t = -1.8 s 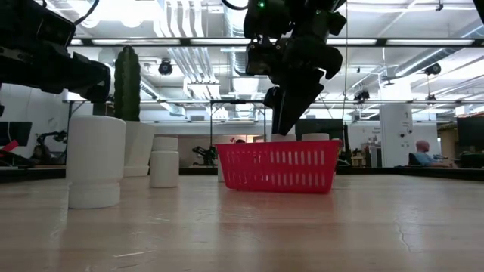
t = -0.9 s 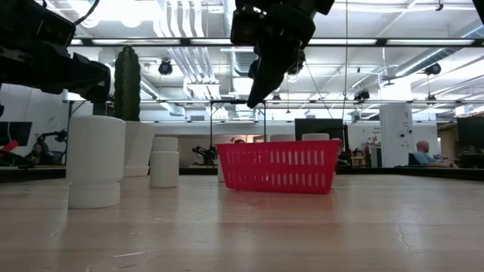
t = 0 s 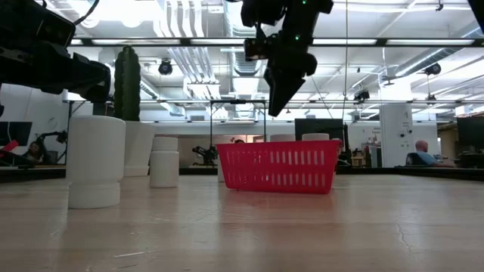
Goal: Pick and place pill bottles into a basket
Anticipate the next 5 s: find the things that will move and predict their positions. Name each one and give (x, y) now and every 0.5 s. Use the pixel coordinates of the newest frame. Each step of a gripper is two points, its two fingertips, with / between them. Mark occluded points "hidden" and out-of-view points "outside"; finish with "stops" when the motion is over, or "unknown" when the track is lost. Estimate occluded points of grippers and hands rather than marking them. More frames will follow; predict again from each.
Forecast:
robot's left gripper: (106, 83)/(105, 83) (106, 83)/(105, 83) (104, 87)/(104, 87) (110, 87)/(109, 87) (123, 92)/(123, 92) (131, 96)/(131, 96) stops
robot's right gripper: (274, 115)/(272, 115) (277, 120)/(276, 121) (283, 110)/(283, 113) (297, 115)/(297, 120) (305, 120)/(305, 126) (296, 114)/(298, 122) (305, 132)/(308, 137) (306, 147)/(310, 152) (308, 155)/(311, 159) (307, 156)/(310, 161) (307, 161)/(310, 165)

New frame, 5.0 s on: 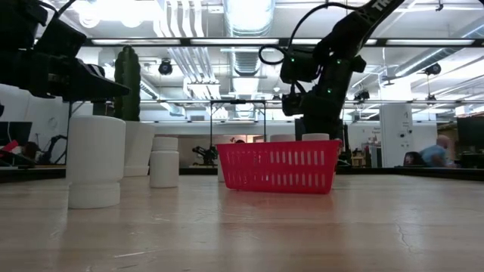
white pill bottle: hidden hidden hidden hidden hidden (258, 74) (249, 41) (248, 36) (250, 36) (250, 31) (250, 31)
robot's left gripper: (130, 98)/(130, 98) (131, 98)/(130, 98) (131, 97)/(130, 97) (131, 97)/(131, 97) (132, 86)/(132, 86) (139, 45)/(138, 46) (171, 31)/(167, 44) (224, 44)/(215, 64) (218, 6)/(211, 28) (223, 2)/(216, 25) outside/(223, 20)
robot's right gripper: (307, 161)/(310, 165) (306, 168)/(309, 171) (309, 171)/(312, 173) (305, 167)/(307, 169) (287, 130)/(288, 133) (258, 64)/(257, 73) (256, 35)/(252, 47) (257, 31)/(253, 44) (258, 30)/(254, 43) (259, 26)/(253, 39) (258, 26)/(253, 39)

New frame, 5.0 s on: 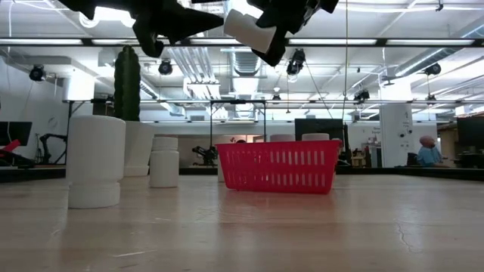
white pill bottle: (250, 31) (250, 31) (250, 30) (250, 31) (250, 33) (249, 35) (247, 37) (238, 42) (237, 47) stops
robot's left gripper: outside/(223, 20) outside/(231, 23) (246, 11)/(239, 33) (250, 15)/(243, 36) (249, 19)/(244, 33) (248, 20)/(244, 33) (245, 28)/(240, 41) (237, 33)/(232, 44) (235, 40)/(230, 49) stops
robot's right gripper: (258, 26)/(253, 39) (259, 25)/(253, 39) (259, 25)/(253, 39) (259, 26)/(254, 39) (259, 25)/(254, 39) (259, 19)/(250, 43) (260, 9)/(249, 43) outside/(277, 12) (284, 42)/(283, 43) (264, 38)/(264, 38) outside

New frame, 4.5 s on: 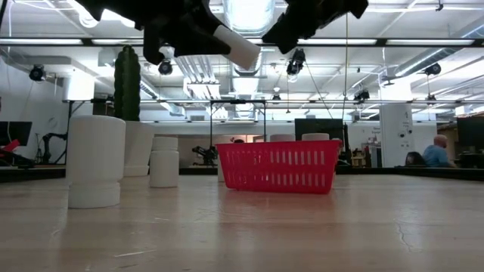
white pill bottle: (236, 47) (235, 50) (234, 53) (235, 59) (244, 76) (246, 98) (249, 102) (253, 112) (253, 124) (250, 136) (252, 141)
robot's left gripper: (235, 39)/(230, 47) (235, 42)/(230, 50) (233, 52)/(227, 59) (235, 49)/(230, 51) (249, 72)/(241, 71) (249, 97)/(240, 95) (253, 100)/(243, 96) (257, 110)/(247, 107) (256, 120)/(245, 117) (254, 136)/(244, 134) (259, 135)/(249, 135)
robot's right gripper: (264, 38)/(264, 38) outside (304, 31)/(304, 31) (307, 46)/(307, 46) (312, 63)/(312, 63) (317, 74)/(317, 74) (318, 75)/(318, 75) (318, 75)/(318, 75) (319, 77)/(319, 77) (319, 77)/(319, 77) (321, 81)/(321, 81)

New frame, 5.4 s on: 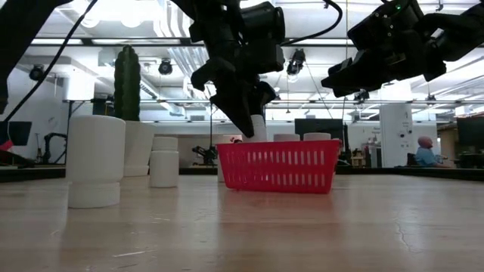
white pill bottle: (256, 141) (256, 141) (256, 141) (257, 144) (258, 158) stops
robot's left gripper: (260, 135)/(251, 134) (261, 135)/(252, 135) (261, 135)/(252, 135) (261, 135)/(251, 135) (261, 136)/(250, 135) (263, 133)/(252, 132) (265, 72)/(255, 69) (248, 15)/(239, 8) (220, 28)/(212, 24) (200, 42)/(191, 39) (191, 61)/(182, 58)
robot's right gripper: (322, 83)/(322, 83) (322, 83)/(322, 83) (321, 82)/(321, 82) (321, 82)/(321, 82) (322, 82)/(322, 82) (322, 82)/(322, 82) (320, 79)/(320, 79) (315, 66)/(315, 66) (310, 73)/(310, 73) (322, 70)/(322, 70) (333, 80)/(333, 80)

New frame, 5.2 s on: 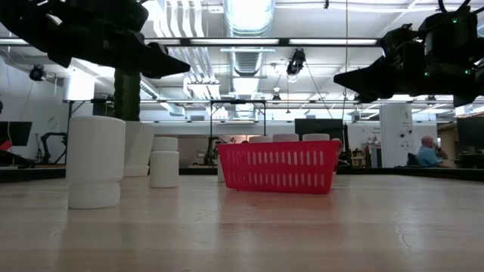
robot's left gripper: (189, 65)/(180, 62) (174, 58)/(167, 56) (154, 58)/(145, 53) (154, 78)/(144, 73) (152, 70)/(135, 65) (132, 72)/(104, 58) (124, 78)/(84, 58) (135, 63)/(90, 41) (138, 43)/(88, 18) (151, 64)/(90, 36) (148, 88)/(87, 71)
robot's right gripper: (333, 79)/(333, 79) (333, 81)/(333, 81) (333, 83)/(333, 83) (333, 88)/(333, 88) stops

